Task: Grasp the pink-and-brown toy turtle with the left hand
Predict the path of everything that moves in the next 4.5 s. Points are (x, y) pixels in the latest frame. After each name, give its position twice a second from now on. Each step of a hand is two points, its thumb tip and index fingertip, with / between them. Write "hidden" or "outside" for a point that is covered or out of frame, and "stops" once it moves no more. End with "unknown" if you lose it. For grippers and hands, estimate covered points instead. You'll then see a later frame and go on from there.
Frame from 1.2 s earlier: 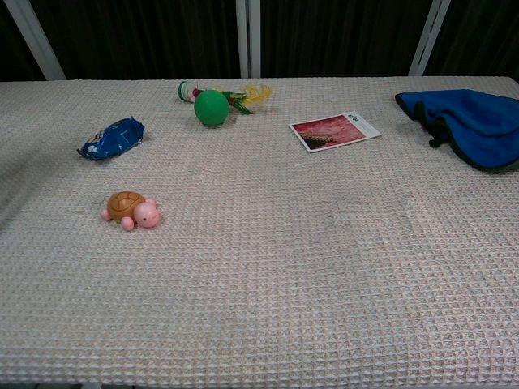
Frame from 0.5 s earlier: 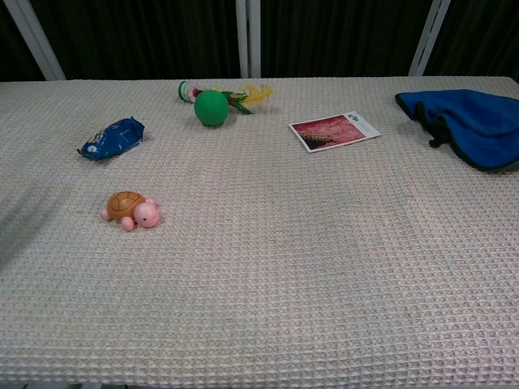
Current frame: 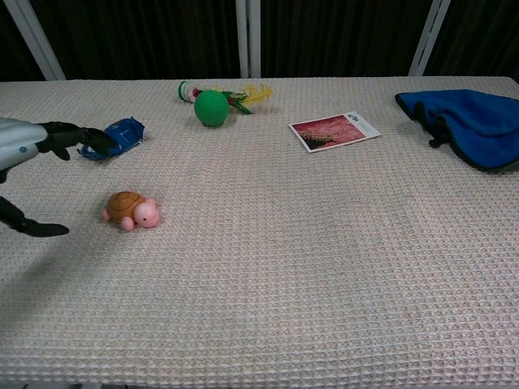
left robot hand: (68, 231)/(117, 146) (112, 230)/(153, 171) (116, 220)/(142, 189) (123, 215)/(136, 194) (122, 214)/(137, 191) (119, 215)/(132, 193) (120, 215)/(122, 195) (116, 213)/(126, 190) (113, 215)/(137, 188) (118, 211)/(131, 191)

